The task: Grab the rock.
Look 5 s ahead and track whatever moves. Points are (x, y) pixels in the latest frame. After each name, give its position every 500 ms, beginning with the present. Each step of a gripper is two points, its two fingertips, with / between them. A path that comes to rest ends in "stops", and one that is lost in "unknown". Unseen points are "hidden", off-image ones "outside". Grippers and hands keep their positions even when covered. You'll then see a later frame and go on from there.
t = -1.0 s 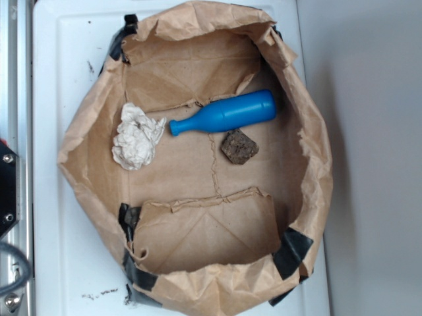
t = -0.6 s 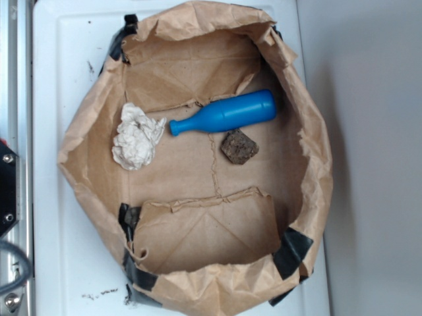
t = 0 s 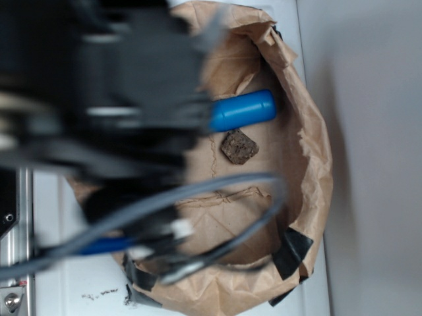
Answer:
black robot gripper: (112, 174)/(148, 221) (170, 170)/(198, 212) (181, 158)/(206, 195) (202, 152)/(226, 184) (222, 134)/(255, 160) (233, 127)/(271, 149) (235, 126)/(274, 148) (228, 140)/(268, 165) (231, 151)/(272, 171) (229, 146)/(268, 165) (220, 148)/(253, 167)

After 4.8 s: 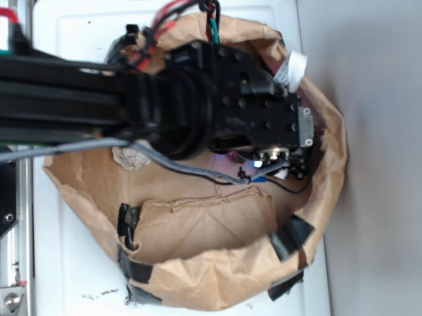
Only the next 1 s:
black robot gripper: (222, 145)/(257, 163) (217, 152)/(248, 173) (211, 159)/(238, 182)

